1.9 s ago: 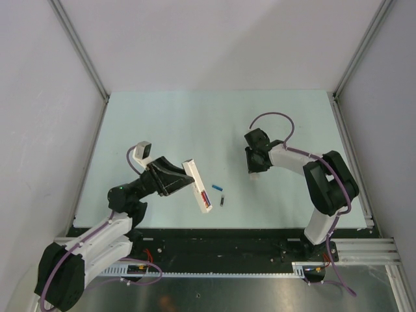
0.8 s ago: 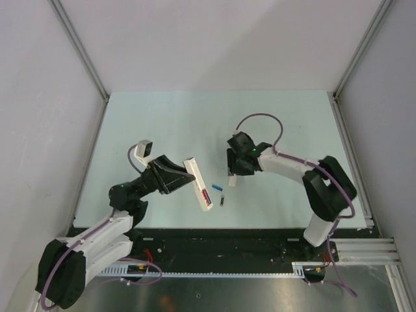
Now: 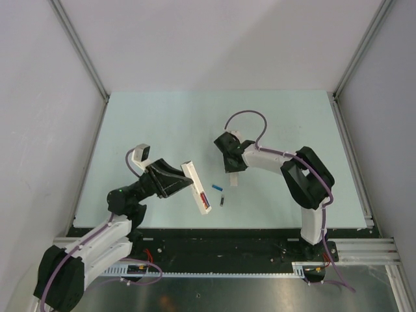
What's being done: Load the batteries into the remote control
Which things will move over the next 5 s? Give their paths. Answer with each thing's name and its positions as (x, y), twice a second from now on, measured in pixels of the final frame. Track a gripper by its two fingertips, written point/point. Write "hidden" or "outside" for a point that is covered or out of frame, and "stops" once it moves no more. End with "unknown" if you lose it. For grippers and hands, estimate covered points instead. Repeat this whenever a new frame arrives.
white remote control: (196, 188) (196, 188) (196, 189) (196, 189) (196, 189) (197, 185) (201, 164) (200, 152) (199, 154) (198, 156) (198, 158)
white battery cover: (233, 170) (240, 174) (242, 174) (243, 177) (243, 186) (243, 183) (239, 161) (230, 144) (218, 149) (206, 153) (204, 155)
robot's left gripper: (195, 175)/(192, 178) (194, 176)/(192, 179) (194, 176)/(191, 179) (194, 176)/(191, 179) (194, 177)/(191, 179) (196, 176)/(194, 178) (201, 152)/(198, 155) (198, 138)/(194, 142) (196, 142)/(193, 145) stops
robot's right gripper: (231, 170)/(237, 169) (240, 177)/(244, 176) (240, 182)/(250, 180) (242, 185)/(247, 184) (243, 198)/(249, 197) (244, 194)/(250, 192) (241, 172)/(247, 171) (234, 158)/(238, 155) (218, 161)/(222, 158) (214, 167)/(218, 162) (213, 171)/(217, 166)

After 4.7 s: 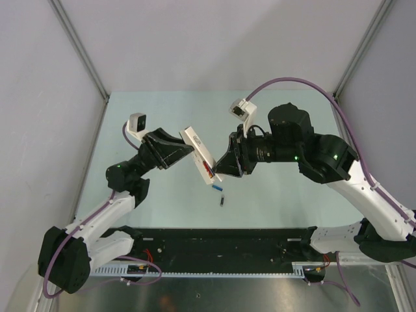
white remote control: (198, 157) (198, 158) (197, 158) (197, 159) (196, 159) (196, 159) (195, 159) (195, 159) (197, 160) (201, 163) (209, 165)
white battery cover: (205, 154) (204, 155) (204, 156) (202, 157) (201, 158) (200, 158) (216, 182) (234, 210) (240, 213) stops
black battery: (222, 201) (222, 201) (222, 201) (222, 201) (222, 201) (222, 201) (222, 201) (227, 208) (231, 211) stops
robot's left gripper: (196, 143)/(193, 145) (196, 142)/(193, 145) (195, 144)/(192, 147) (195, 146)/(191, 148) (195, 146)/(191, 148) (194, 146)/(191, 149) (193, 147)/(189, 150) (193, 147)/(190, 150) (193, 148)/(191, 151) (199, 150)/(196, 153) (209, 154)/(206, 156)
robot's right gripper: (213, 168)/(217, 164) (214, 172)/(218, 167) (214, 173)/(218, 169) (211, 173)/(215, 168) (210, 173)/(214, 169) (210, 173)/(214, 169) (209, 170)/(210, 169) (216, 163)/(217, 162) (226, 163)/(237, 158) (209, 171)/(221, 160) (207, 175)/(218, 165)

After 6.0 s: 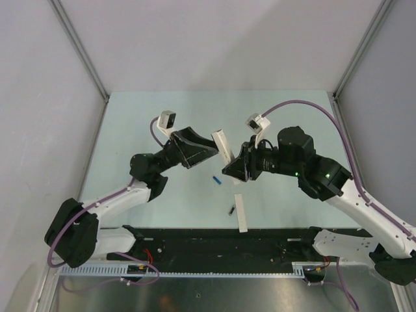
white remote control: (226, 157) (243, 152) (252, 163) (249, 171) stops
robot's left gripper: (224, 145)/(217, 149) (213, 157)/(208, 160) (203, 181)/(201, 184) (203, 180)/(200, 184) (203, 181)/(201, 183) (203, 181)/(201, 183) (203, 181)/(201, 184) (200, 180)/(196, 186) stops
robot's right gripper: (223, 169)/(228, 165) (240, 164)/(247, 162) (246, 173)/(253, 173) (246, 179)/(252, 178) (245, 180)/(252, 179) (242, 180)/(256, 179) (233, 206)/(243, 203) (238, 220)/(247, 216) (237, 222)/(246, 218) (240, 221)/(245, 219) (239, 223)/(249, 219)

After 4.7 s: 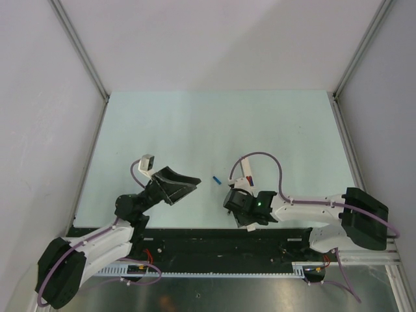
white battery cover: (246, 213) hidden hidden hidden hidden hidden (227, 164) (221, 157) (220, 158) stops
robot's left gripper: (200, 179)/(195, 184) (200, 179)/(196, 184) (199, 179)/(195, 184) (200, 179)/(195, 184) (200, 179)/(196, 184) (201, 178)/(198, 182) (200, 168)/(198, 170) (203, 144)/(198, 149) (211, 137)/(205, 142) (218, 138)/(211, 143) (219, 141)/(215, 145)
robot's right gripper: (239, 220)/(248, 217) (241, 228)/(249, 224) (246, 228)/(252, 224) (249, 226)/(251, 225) (247, 221)/(247, 221) (241, 202)/(241, 202) (228, 184)/(228, 184) (226, 177)/(226, 177) (226, 179)/(226, 179) stops

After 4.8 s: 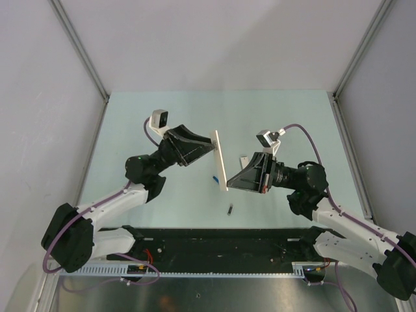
white battery cover: (219, 161) (218, 161) (219, 161) (221, 159) (225, 164) (224, 158) (224, 160) (225, 160) (225, 160) (232, 159) (251, 159)
robot's left gripper: (219, 141)/(214, 144) (218, 142)/(216, 144) (217, 144)/(217, 144) (218, 144)/(218, 144) (225, 150)/(225, 150) (221, 144)/(221, 144) (224, 146)/(224, 146) (224, 147)/(224, 147) (224, 147)/(224, 147) (212, 143)/(216, 142) (190, 152)/(192, 153)
robot's right gripper: (227, 182)/(227, 182) (226, 181)/(226, 181) (226, 182)/(225, 182) (229, 174)/(227, 171) (228, 174)/(242, 171) (230, 173)/(247, 169) (224, 169)/(244, 163) (224, 168)/(236, 164) (224, 169)/(231, 166) (231, 167)/(239, 165) (248, 172)/(254, 171)

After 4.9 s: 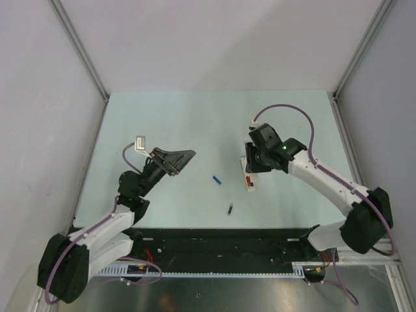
white battery cover: (251, 158) (250, 169) stops
robot's left gripper: (191, 150)/(194, 151) (191, 162)/(194, 162) (192, 165)/(195, 165) (193, 166)/(196, 167) stops
robot's right gripper: (248, 170)/(255, 170) (246, 181)/(252, 181) (249, 181)/(255, 180) (249, 178)/(255, 177) (249, 178)/(255, 177) (248, 177)/(254, 176) stops

